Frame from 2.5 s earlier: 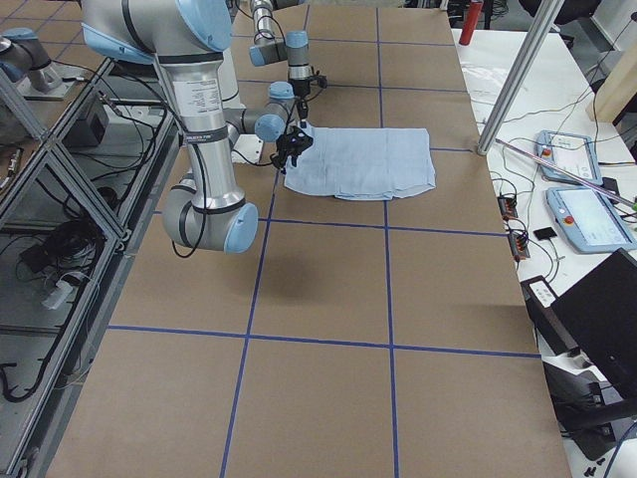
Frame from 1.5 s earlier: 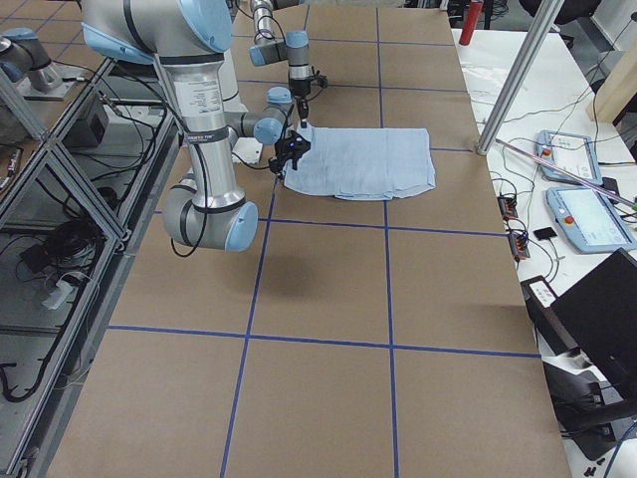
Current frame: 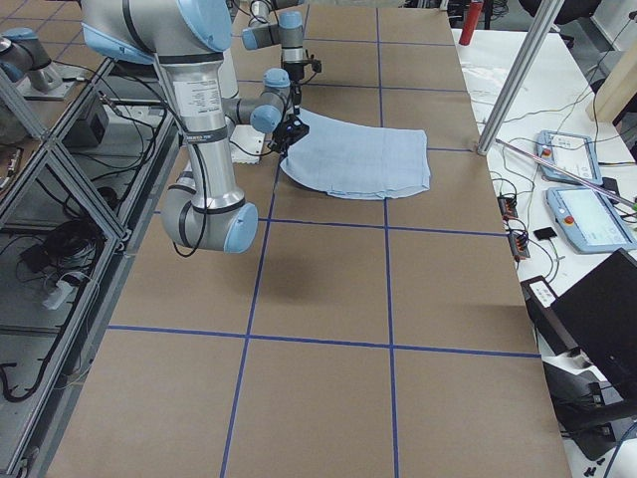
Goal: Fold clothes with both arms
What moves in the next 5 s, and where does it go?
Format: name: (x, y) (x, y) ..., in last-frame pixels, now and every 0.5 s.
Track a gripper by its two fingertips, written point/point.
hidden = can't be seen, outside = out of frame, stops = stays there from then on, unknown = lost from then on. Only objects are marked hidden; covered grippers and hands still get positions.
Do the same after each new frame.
light blue shirt: (356, 159) (346, 157) (335, 155) (324, 152) (330, 155) (335, 155) stops
robot's left gripper: (297, 116)/(297, 116) (279, 109)/(279, 109) (267, 88)/(267, 88) (285, 96)/(285, 96) (317, 99)/(317, 99) (335, 110)/(335, 110) (357, 110)/(358, 110) (363, 115)/(363, 115) (363, 116)/(364, 116) (363, 110)/(370, 111) (370, 95)/(379, 96)
robot's right gripper: (285, 158)/(285, 158) (271, 131)/(271, 131) (260, 112)/(260, 113) (280, 120)/(279, 120) (310, 128)/(310, 128) (340, 134)/(340, 134) (352, 136)/(352, 136) (357, 142)/(357, 142) (361, 143)/(358, 145) (367, 135)/(353, 148) (344, 131)/(332, 146)

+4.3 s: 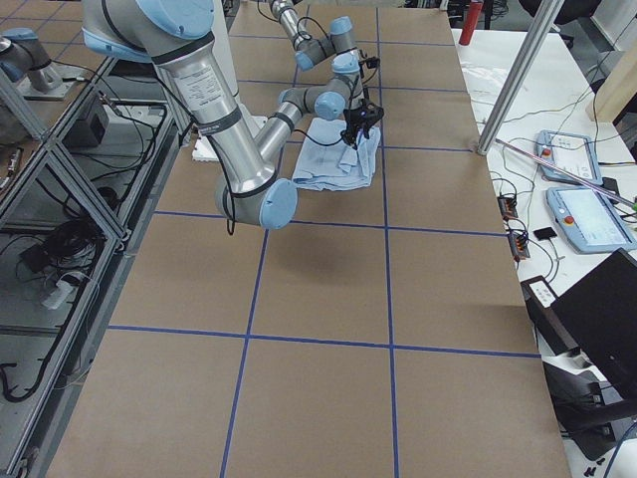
robot's left gripper: (362, 114)/(366, 115) (367, 103)/(376, 103) (372, 85)/(380, 85) (373, 78)/(382, 78) (374, 77)/(383, 77) (375, 72)/(383, 73) (383, 39)/(386, 43) (394, 4)/(393, 13) outside/(389, 2) outside/(383, 2) outside/(369, 1)
robot's right gripper: (366, 140)/(356, 149) (355, 131)/(341, 145) (342, 134)/(332, 149) (355, 138)/(349, 152) (385, 145)/(380, 159) (402, 140)/(401, 155) (427, 149)/(429, 168) (430, 200)/(438, 223) (418, 234)/(427, 259) (405, 265)/(410, 293) (393, 280)/(392, 312)

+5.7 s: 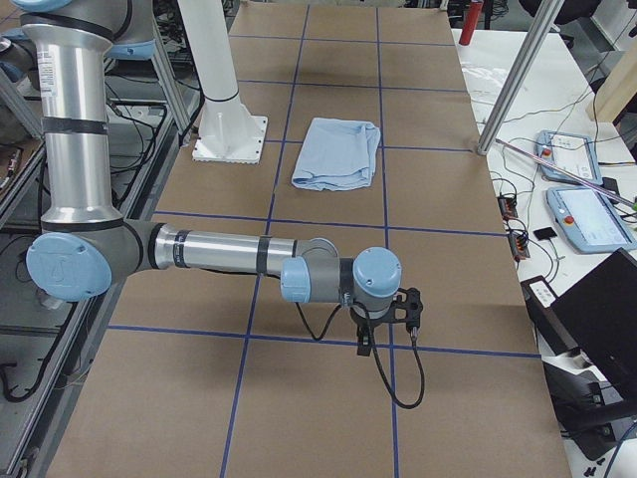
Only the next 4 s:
robot's right gripper: (365, 310)/(363, 346) (356, 308)/(352, 344) (351, 303)/(347, 339) (350, 304)/(345, 340) (350, 304)/(345, 340) (350, 304)/(345, 340) (350, 304)/(345, 340) (350, 304)/(345, 340) (348, 308)/(343, 344)

